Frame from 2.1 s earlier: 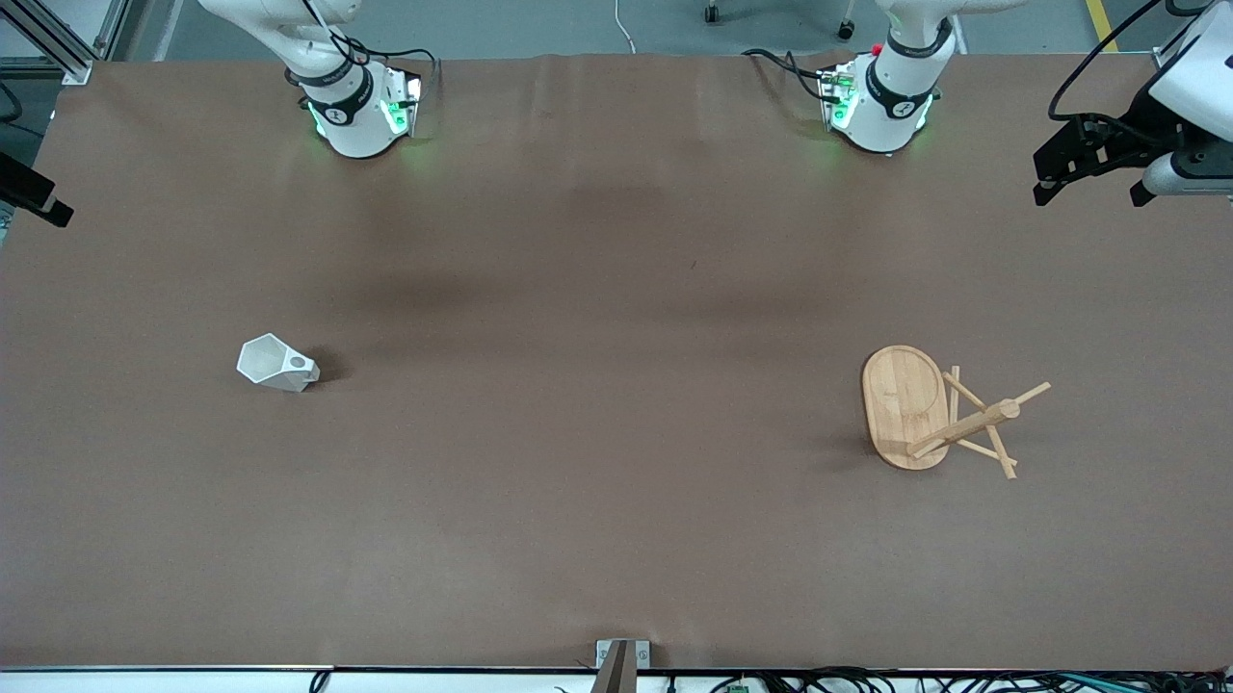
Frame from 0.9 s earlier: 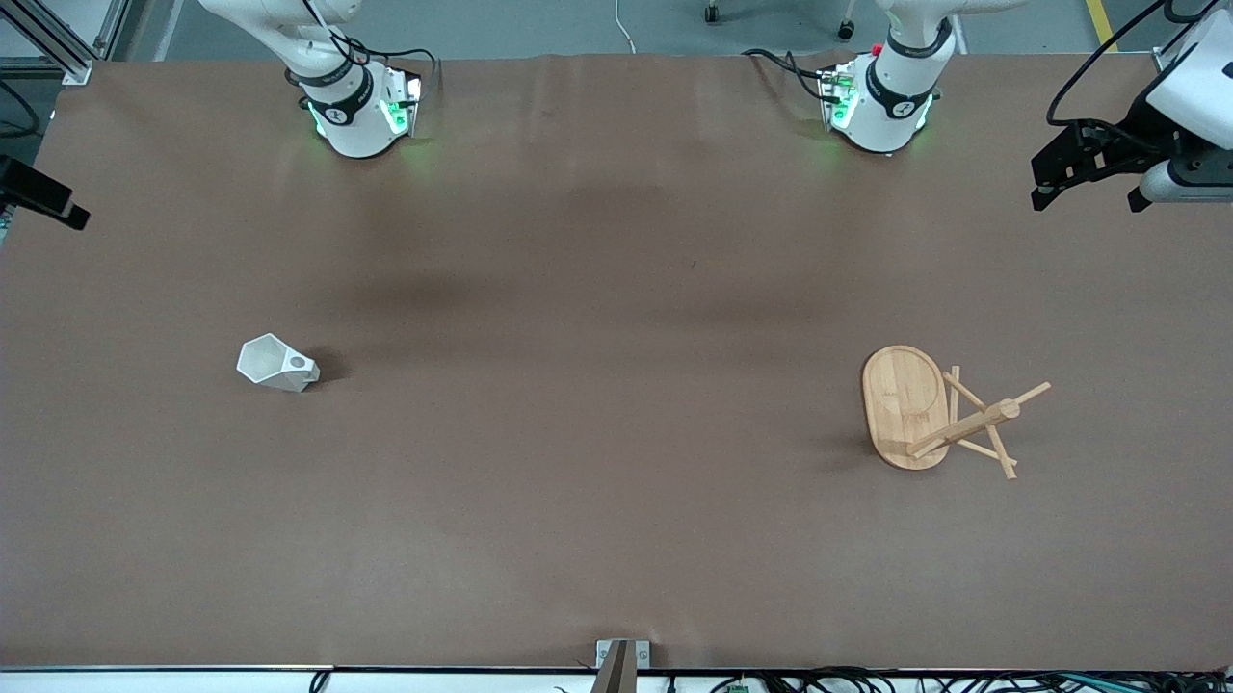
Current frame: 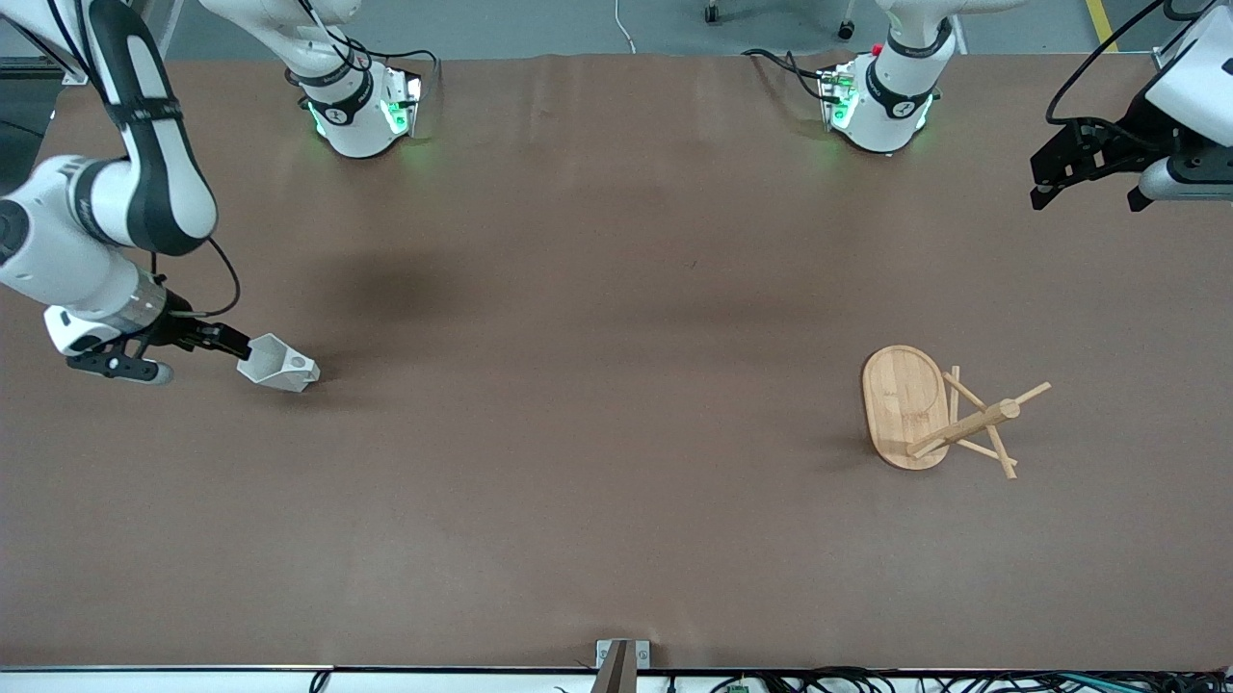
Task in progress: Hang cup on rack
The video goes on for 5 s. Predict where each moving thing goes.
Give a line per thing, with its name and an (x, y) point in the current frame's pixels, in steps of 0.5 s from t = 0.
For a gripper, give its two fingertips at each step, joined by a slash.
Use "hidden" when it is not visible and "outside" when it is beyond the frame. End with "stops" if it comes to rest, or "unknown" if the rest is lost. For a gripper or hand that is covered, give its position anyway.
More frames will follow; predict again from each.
white faceted cup: (277, 362) (277, 362) (277, 363) (274, 365) (250, 358) (340, 330) (475, 294) (558, 267) (581, 249) (604, 230) (613, 226)
robot's left gripper: (1038, 202)/(1127, 204) (1039, 200)/(1129, 201) (1039, 198)/(1129, 200) (1039, 197)/(1129, 198) (1034, 196)/(1124, 198) (980, 180)/(1071, 189) (808, 131)/(882, 174) (669, 162)/(712, 229) (643, 177)/(664, 250) (638, 180)/(655, 250) (632, 192)/(646, 259)
robot's right gripper: (192, 345)/(243, 353) (221, 356)/(268, 364) (238, 358)/(268, 363) (252, 363)/(254, 363) (223, 357)/(225, 357) (326, 326)/(328, 326) (465, 292)/(466, 292) (560, 263)/(560, 262) (592, 240)/(593, 239) (603, 233)/(603, 232) (604, 233)/(604, 232)

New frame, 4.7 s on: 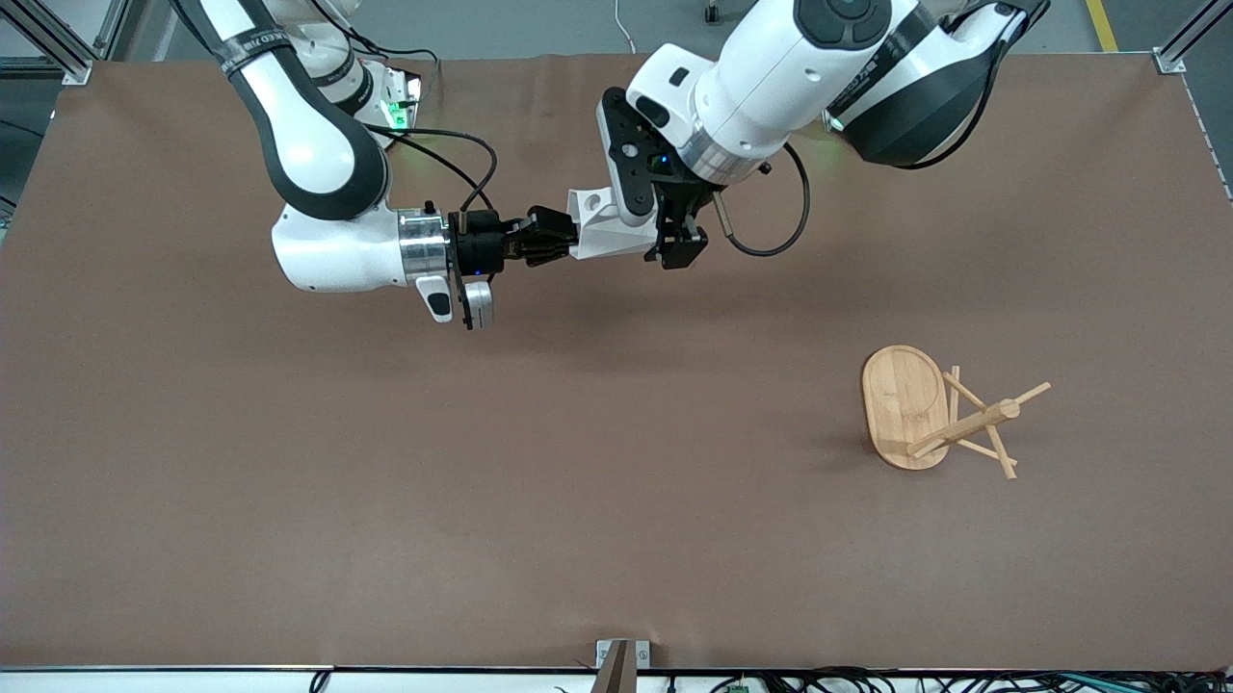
white faceted cup: (613, 223) (613, 227) (614, 231) (630, 251) (647, 273) (693, 293) (768, 314) (843, 334) (868, 342) (883, 349) (895, 363)
robot's left gripper: (636, 186)/(652, 255) (631, 195)/(645, 260) (633, 207)/(643, 257) (642, 217)/(653, 267) (660, 236)/(674, 286) (698, 270)/(719, 319) (759, 291)/(799, 332) (842, 296)/(889, 324) (870, 302)/(912, 327) (879, 316)/(919, 342) (891, 329)/(930, 354)
robot's right gripper: (604, 232)/(604, 231) (604, 236)/(604, 234) (604, 240)/(604, 239) (602, 243)/(608, 231) (549, 272)/(565, 245) (399, 329)/(425, 319) (230, 340)/(276, 346) (72, 277)/(136, 288) outside/(68, 257) (11, 240)/(84, 252) outside/(72, 248)

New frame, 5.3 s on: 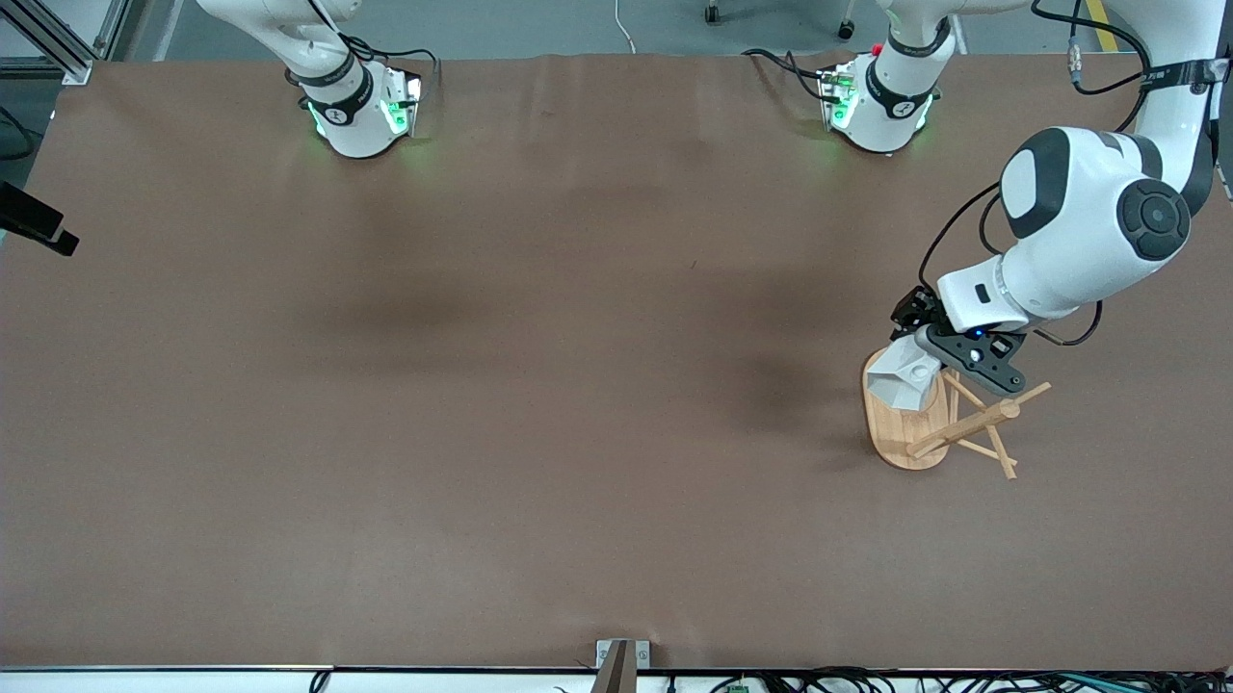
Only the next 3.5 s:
white faceted cup: (904, 373) (909, 379) (931, 387) (940, 396) (944, 420) stops
robot's left gripper: (898, 337)/(938, 362) (903, 344)/(943, 369) (923, 352)/(964, 376) (928, 361)/(970, 385) (930, 351)/(987, 374) (971, 282)/(1036, 294) (1030, 224)/(1116, 228) (1029, 188)/(1118, 192)

